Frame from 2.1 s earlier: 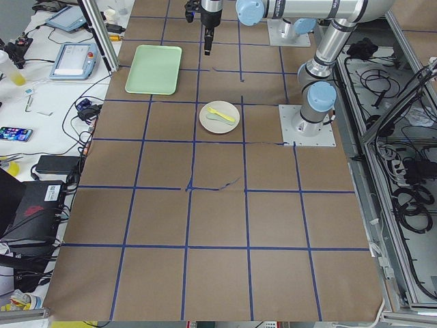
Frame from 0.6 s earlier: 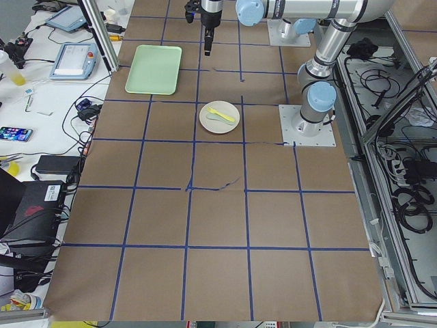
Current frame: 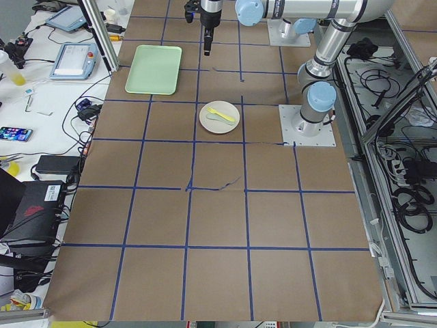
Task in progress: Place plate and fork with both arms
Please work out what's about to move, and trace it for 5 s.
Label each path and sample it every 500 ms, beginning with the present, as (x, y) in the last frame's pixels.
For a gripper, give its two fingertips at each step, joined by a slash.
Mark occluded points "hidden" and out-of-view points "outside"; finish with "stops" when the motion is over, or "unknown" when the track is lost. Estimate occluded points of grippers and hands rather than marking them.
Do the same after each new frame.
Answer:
round white plate: (219, 117) (219, 117) (219, 117) (219, 117) (219, 117) (219, 117) (212, 112) (204, 105) (189, 94) (169, 81) (149, 67)
yellow fork: (221, 114) (221, 114) (221, 114) (221, 114) (221, 114) (221, 114) (214, 109) (206, 102) hidden hidden hidden
pale green spoon: (219, 119) (219, 119) (219, 119) (219, 119) (219, 119) (219, 119) (213, 113) (205, 106) hidden hidden hidden
robot's left gripper: (207, 56)/(208, 41) (208, 67)/(209, 53) (211, 107)/(212, 92) (219, 133)/(219, 119) (220, 137)/(220, 127) (220, 136)/(220, 131) (217, 133)/(217, 132) (206, 121)/(206, 120) (188, 104)/(188, 103) (164, 86)/(164, 85) (155, 78)/(154, 78)

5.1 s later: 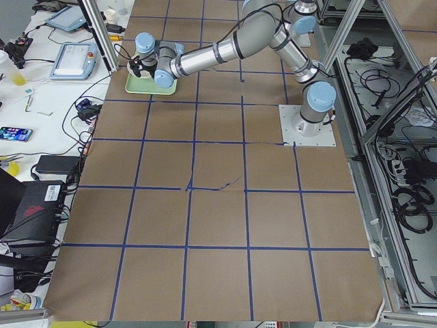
robot's left gripper: (154, 78)/(154, 77) (154, 77)/(154, 76) (157, 79)/(153, 71) (168, 85)/(164, 71) (186, 76)/(184, 63) (201, 53)/(200, 40) (206, 47)/(207, 33) stops
robot's right gripper: outside outside outside outside outside outside outside outside outside (181, 16)/(182, 6) (161, 45)/(162, 34)

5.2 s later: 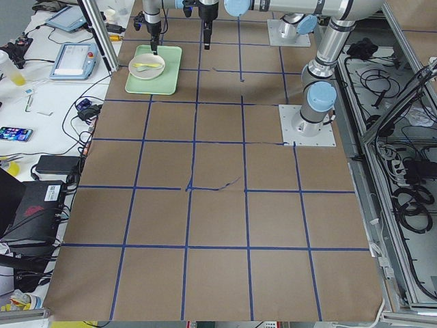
yellow fork: (147, 66) (147, 66) (147, 66) (147, 65) (147, 64) (150, 58) (153, 52) (155, 47) (156, 51) stops
robot's right gripper: (157, 53)/(159, 43) (152, 63)/(154, 55) (152, 65)/(153, 60) (153, 67)/(154, 64) (153, 67)/(154, 65) (152, 62)/(152, 61) (154, 53)/(155, 52) (161, 49)/(161, 48) (162, 49)/(162, 46) (165, 41)/(166, 32) (186, 19)/(187, 10)

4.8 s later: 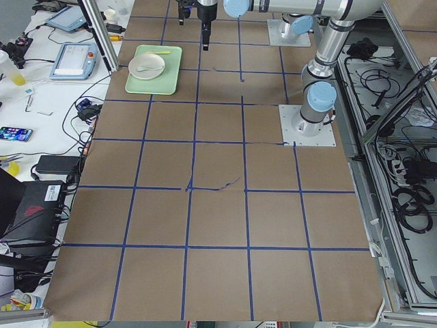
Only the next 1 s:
robot's right gripper: (178, 29)/(179, 20) (200, 3)/outside outside

